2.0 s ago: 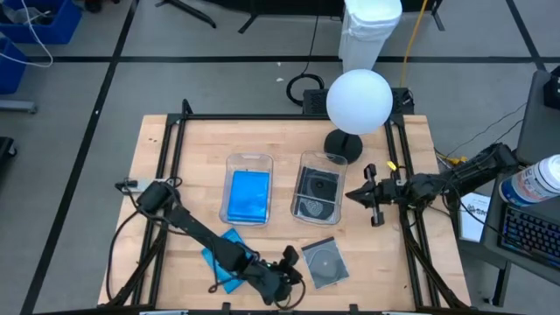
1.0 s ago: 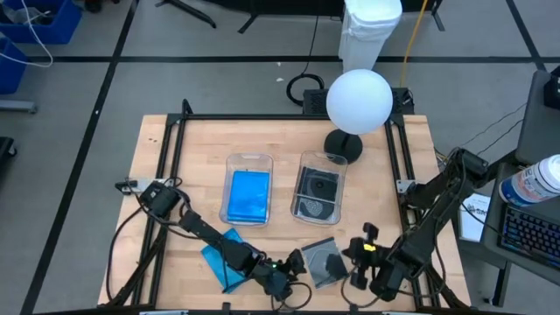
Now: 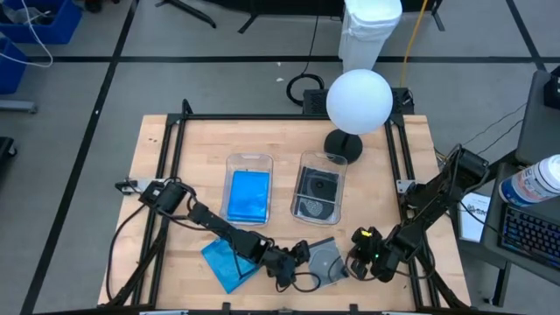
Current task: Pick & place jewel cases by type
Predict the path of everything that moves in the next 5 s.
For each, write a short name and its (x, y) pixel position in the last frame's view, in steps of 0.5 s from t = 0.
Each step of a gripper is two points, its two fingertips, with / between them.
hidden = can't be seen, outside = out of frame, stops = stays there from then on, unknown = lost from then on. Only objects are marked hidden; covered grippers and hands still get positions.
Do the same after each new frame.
robot's left gripper: (309, 260)/(300, 264) (312, 258)/(303, 263) (317, 249)/(309, 255) (311, 253)/(302, 258) (311, 261)/(302, 266) (311, 262)/(302, 267) (314, 258)/(305, 264) (318, 259)/(309, 265) (322, 260)/(313, 267) (322, 262)/(313, 267) (313, 265)/(313, 265)
robot's right gripper: (348, 256)/(348, 256) (338, 255)/(338, 255) (337, 256)/(337, 256) (341, 253)/(341, 253) (364, 249)/(364, 249) (356, 255)/(356, 255) (346, 262)/(346, 262) stops

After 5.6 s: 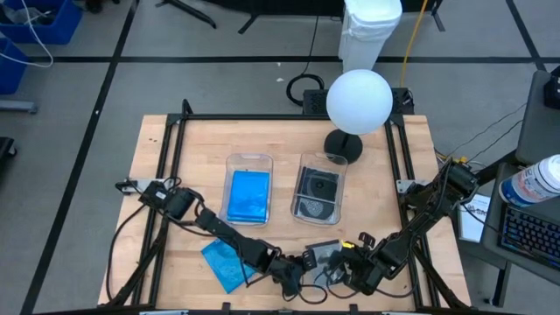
grey CD jewel case: (326, 264) (326, 261) (326, 262) (318, 270) (318, 271) (318, 272) (318, 274) (318, 279) (325, 281) (324, 287) (323, 291)
robot's left gripper: (314, 262)/(314, 262) (315, 257)/(314, 257) (316, 259)/(311, 260) (311, 263)/(302, 265) (305, 267)/(296, 270) (305, 264)/(297, 265) (304, 250)/(295, 253) (306, 258)/(297, 262) (312, 262)/(304, 267) (308, 277)/(299, 281) (307, 280)/(298, 284)
robot's right gripper: (342, 262)/(342, 262) (343, 263)/(343, 262) (342, 264)/(342, 264) (335, 273)/(335, 273) (335, 275)/(335, 275) (342, 270)/(342, 270) (339, 252)/(339, 252) (331, 254)/(331, 254) (331, 255)/(331, 255) (327, 262)/(327, 262) (325, 266)/(325, 266)

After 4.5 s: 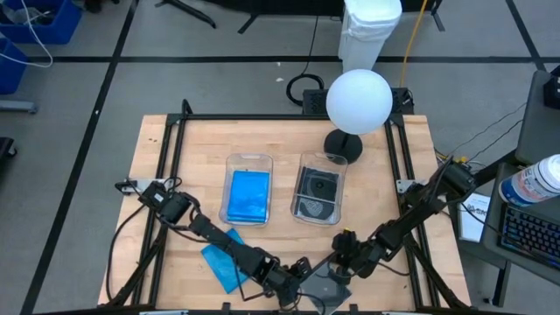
robot's left gripper: (308, 277)/(299, 281) (307, 280)/(298, 284) (306, 280)/(297, 284) (306, 279)/(298, 283) (307, 277)/(298, 281) (306, 280)/(298, 285) (306, 274)/(298, 279) (305, 270)/(297, 274) (304, 278)/(296, 281) (305, 265)/(297, 268) (307, 257)/(300, 261)
robot's right gripper: (327, 262)/(327, 262) (325, 266)/(325, 266) (326, 270)/(326, 268) (327, 270)/(327, 266) (330, 274)/(330, 270) (327, 270)/(327, 266) (331, 272)/(332, 269) (336, 274)/(336, 270) (339, 270)/(339, 266) (347, 261)/(347, 261) (334, 300)/(334, 300)

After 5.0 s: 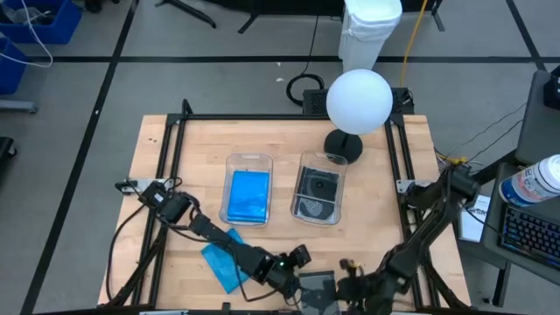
robot's left gripper: (307, 257)/(300, 261) (310, 259)/(303, 265) (309, 269)/(301, 275) (307, 272)/(300, 278) (308, 269)/(300, 275) (308, 266)/(301, 269) (308, 265)/(301, 271) (296, 261)/(290, 269) (289, 269)/(283, 278) (287, 268)/(281, 277) (285, 266)/(280, 275)
robot's right gripper: (334, 300)/(334, 300) outside outside outside outside outside outside outside outside outside outside

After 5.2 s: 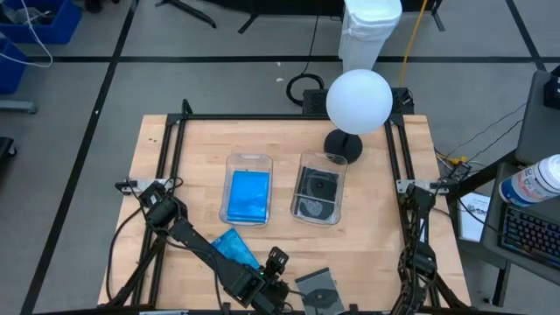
grey CD jewel case: (320, 293) (320, 293) (319, 294) (318, 296) (318, 301) (317, 305) (312, 288) (303, 243) (305, 204) (314, 189) (327, 190)
robot's left gripper: (285, 266)/(280, 275) (285, 266)/(280, 275) (285, 266)/(280, 275) (285, 266)/(280, 275) (285, 265)/(280, 275) (283, 264)/(278, 274) (263, 282)/(257, 291) (240, 297)/(236, 306) (235, 292)/(232, 301) (235, 292)/(232, 302) (241, 286)/(239, 295)
robot's right gripper: outside outside outside/(309, 310) outside/(308, 313) outside outside outside (289, 262)/(290, 261) (280, 205)/(281, 204) (297, 205)/(297, 205) (324, 196)/(325, 195)

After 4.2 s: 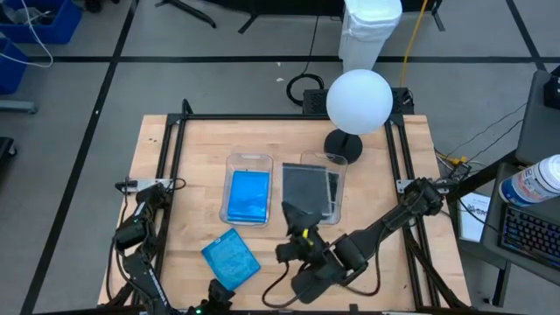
grey CD jewel case: (306, 188) (319, 189) (332, 190) (326, 190) (330, 190) (327, 188) (325, 188) (327, 216) (331, 238) (334, 244) (332, 235)
robot's left gripper: (235, 292)/(232, 301) (236, 291)/(234, 300) (245, 281)/(243, 290) (257, 264)/(256, 274) (259, 261)/(258, 271) (261, 258)/(261, 268) (262, 257)/(262, 267) (267, 239)/(274, 248) (288, 238)/(293, 255) (309, 246)/(310, 269) (319, 241)/(318, 254)
robot's right gripper: (284, 202)/(284, 201) (312, 197)/(313, 197) (325, 200)/(325, 199) (331, 202)/(332, 200) (335, 206)/(335, 205) (337, 204)/(337, 203) (330, 200)/(330, 199) (341, 224)/(341, 223) (353, 253)/(354, 252) (361, 264)/(361, 264) (352, 251)/(352, 250)

